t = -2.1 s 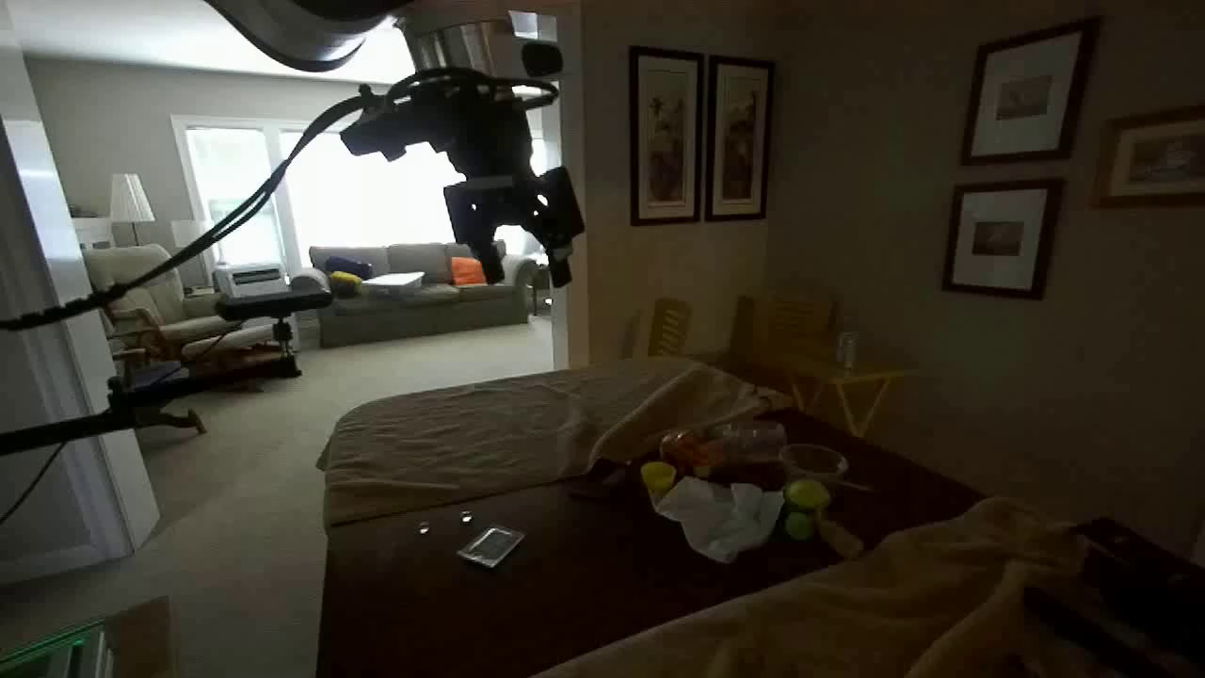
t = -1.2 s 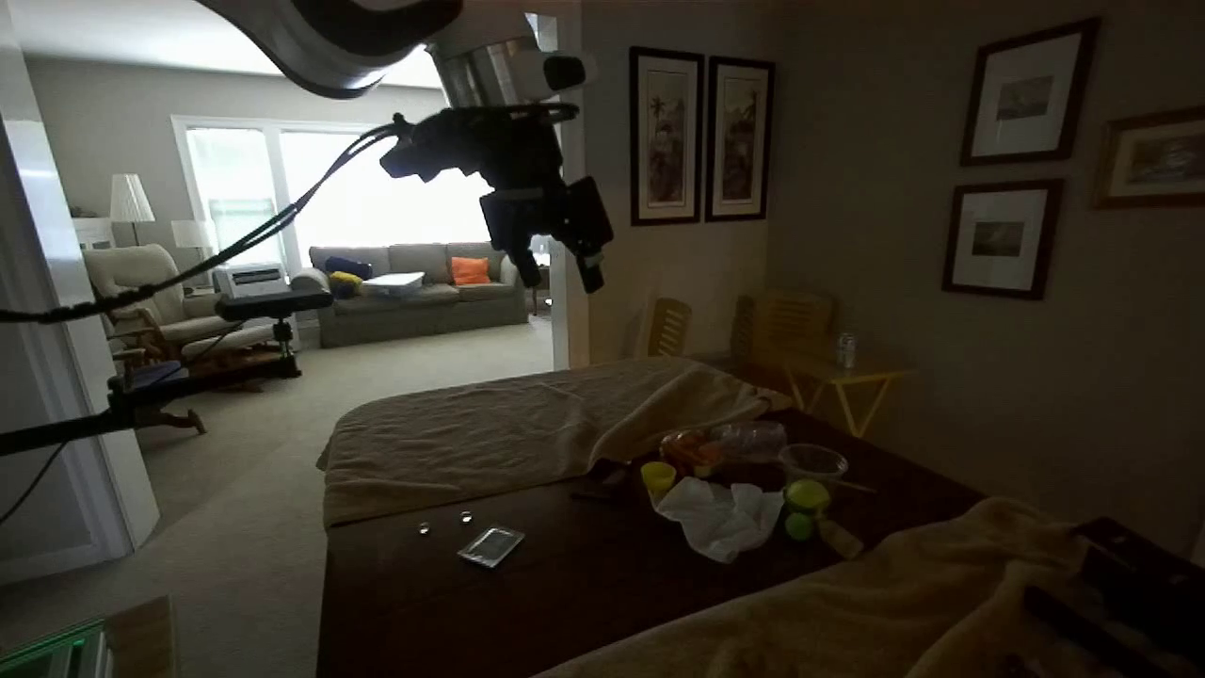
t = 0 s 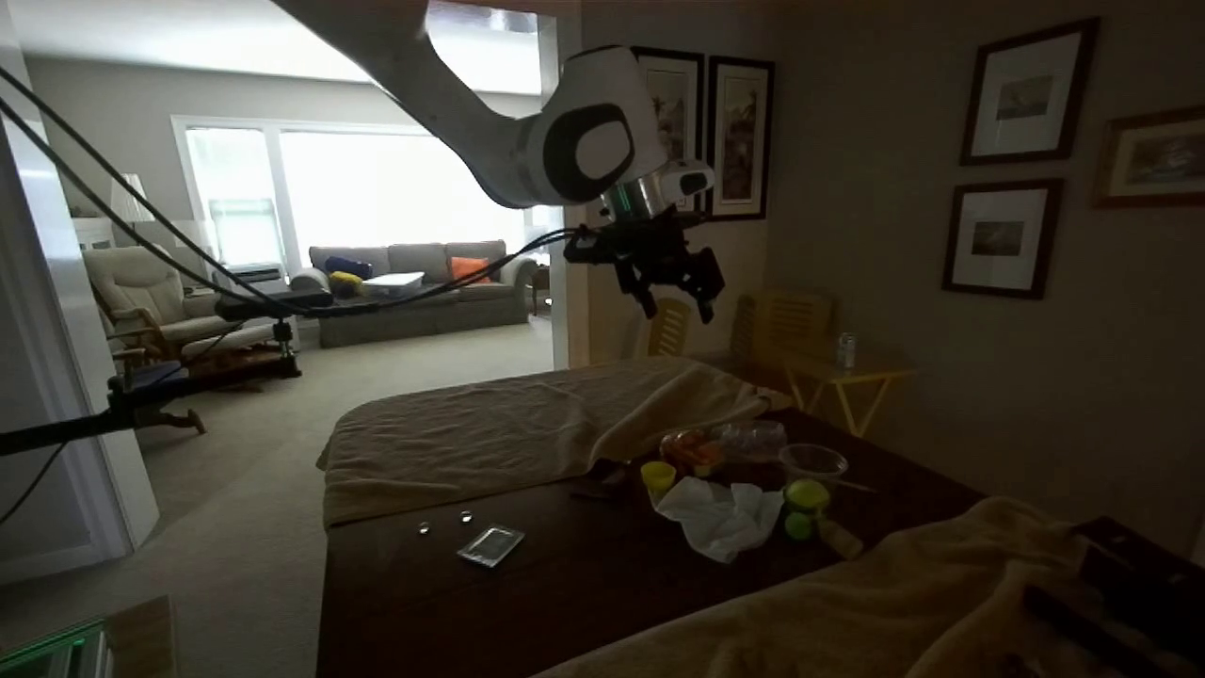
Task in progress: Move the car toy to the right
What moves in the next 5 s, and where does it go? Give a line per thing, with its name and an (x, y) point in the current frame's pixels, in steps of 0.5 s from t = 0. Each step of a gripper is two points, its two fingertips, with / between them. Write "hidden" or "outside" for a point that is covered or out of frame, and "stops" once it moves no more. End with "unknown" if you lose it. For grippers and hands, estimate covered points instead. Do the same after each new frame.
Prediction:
gripper: (708, 319)/(657, 315) (715, 322)/(664, 317) (752, 351)/(704, 342) (738, 365)/(698, 352) (725, 385)/(693, 368) (723, 385)/(693, 368) (694, 403)/(678, 384) (674, 419)/(677, 401) (673, 428)/(689, 410) (678, 434)/(695, 415) (689, 451)/(703, 425)

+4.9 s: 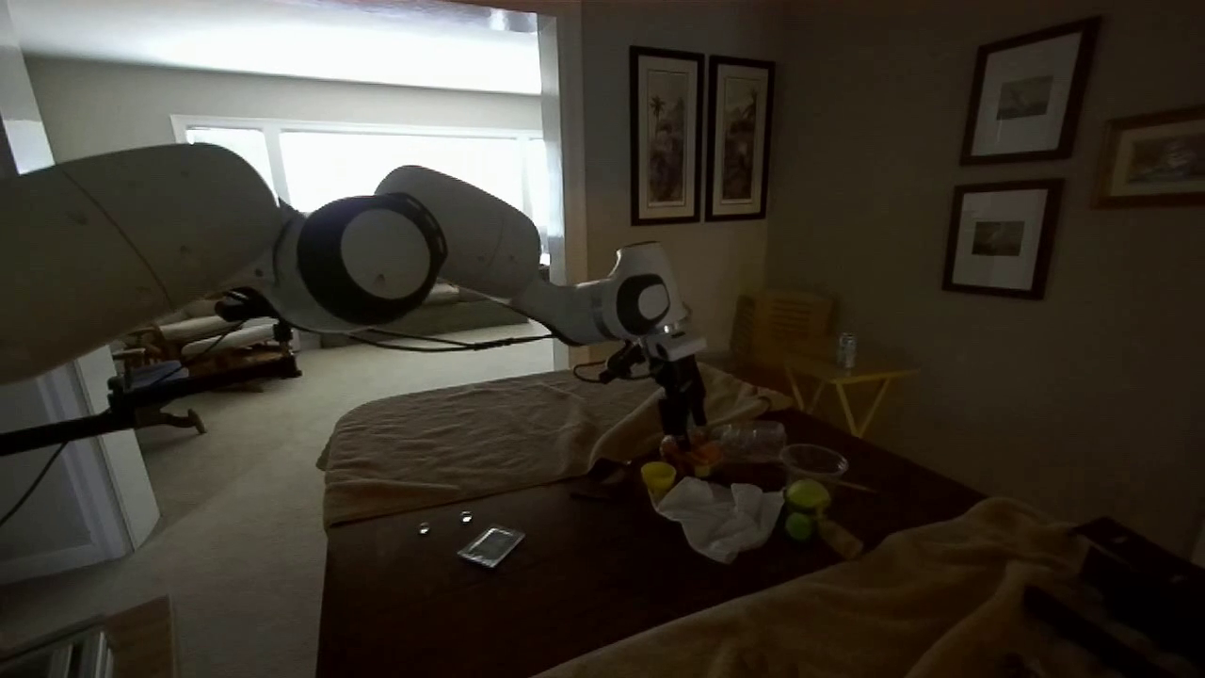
orange toy car: (691, 452) (691, 452) (691, 452) (691, 452) (688, 450) (687, 450) (708, 431) (753, 406) (792, 400) (799, 389) (778, 374)
gripper: (688, 448)/(702, 424) (694, 442)/(703, 412) (693, 442)/(701, 411) (693, 460)/(704, 428) (694, 457)/(702, 432) (695, 456)/(702, 437) (710, 442)/(717, 423) (754, 407)/(764, 388) (787, 400)/(807, 380) (792, 392)/(815, 372) (778, 368)/(790, 349)

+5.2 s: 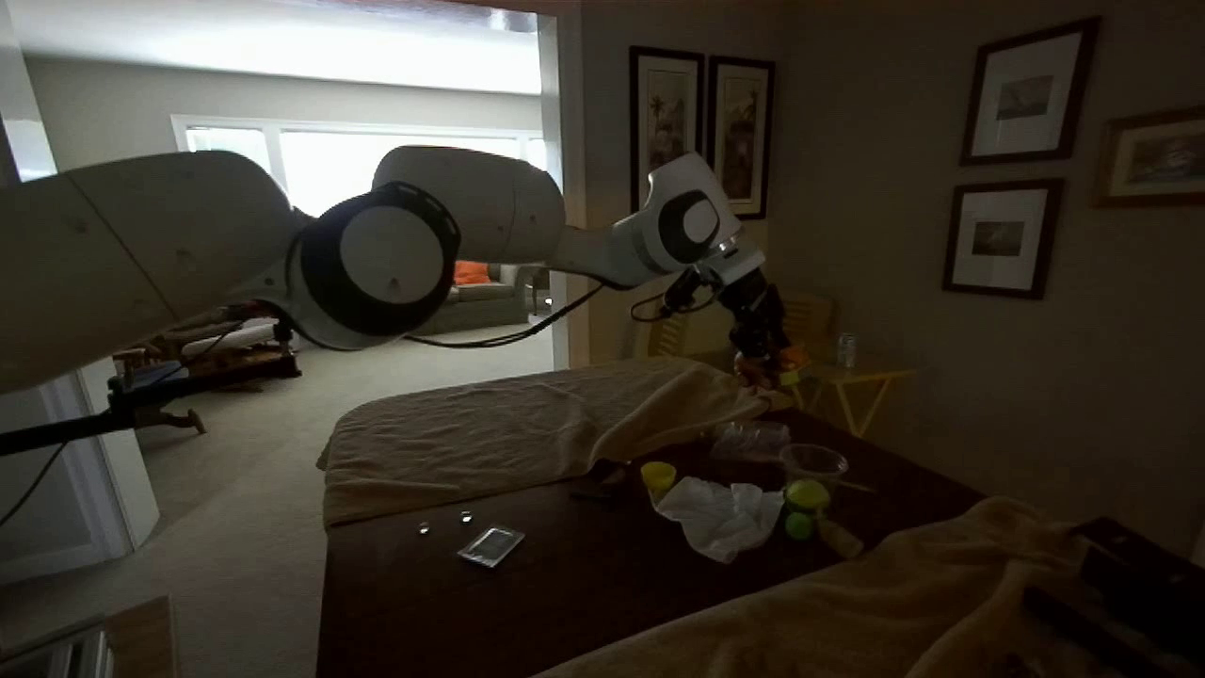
orange toy car: (768, 367) (770, 371) (781, 372) (794, 372) (810, 372) (856, 375) (883, 402) (895, 408) (934, 426) (930, 459) (925, 492)
gripper: (776, 366)/(786, 347) (778, 370)/(787, 351) (778, 371)/(788, 353) (777, 373)/(786, 355) (831, 366)/(828, 348) (889, 360)/(867, 346) (929, 397)/(903, 380) (927, 400)/(902, 383) (985, 412)/(938, 398) (987, 467)/(931, 450) (978, 497)/(922, 478)

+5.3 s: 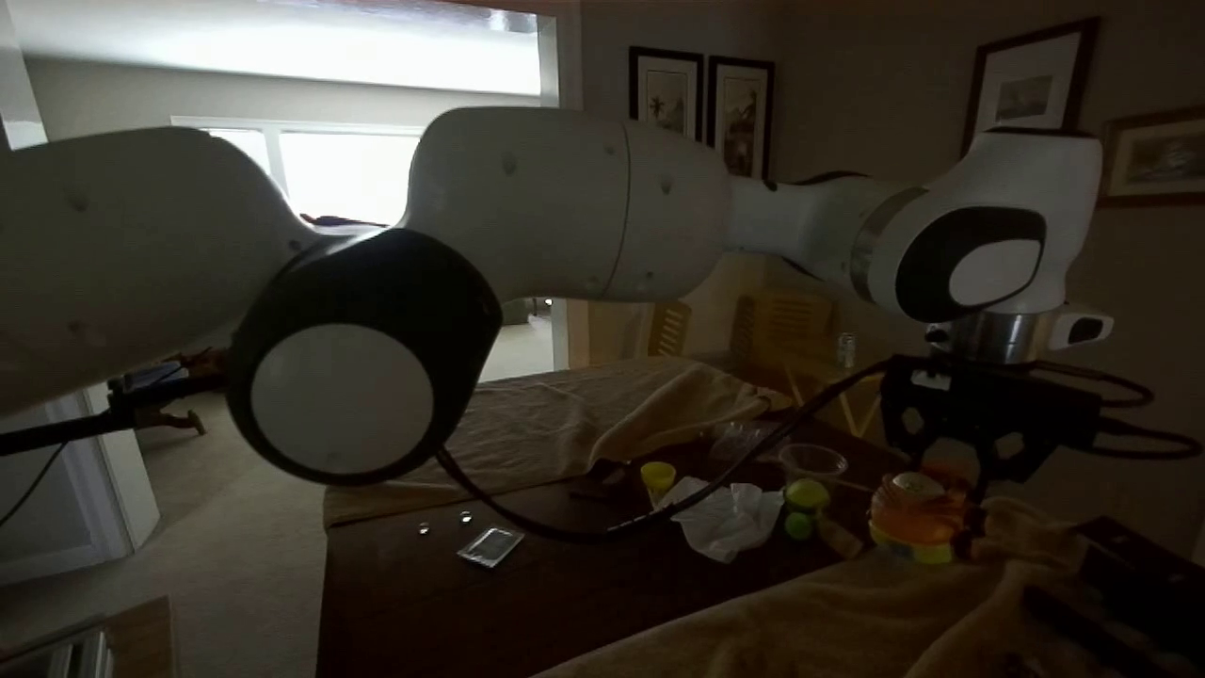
orange toy car: (923, 514) (996, 581) (1032, 657) (960, 668) (940, 670) (940, 670) (940, 670) (947, 673) (956, 670) stops
gripper: (978, 501)/(921, 484) (1045, 554)/(977, 544) (1071, 624)/(1013, 630) (1003, 672)/outside (981, 673)/outside (981, 673)/outside (987, 669)/outside (999, 667)/outside (1058, 610)/(988, 644) (1049, 496)/(957, 510) (983, 437)/(894, 435)

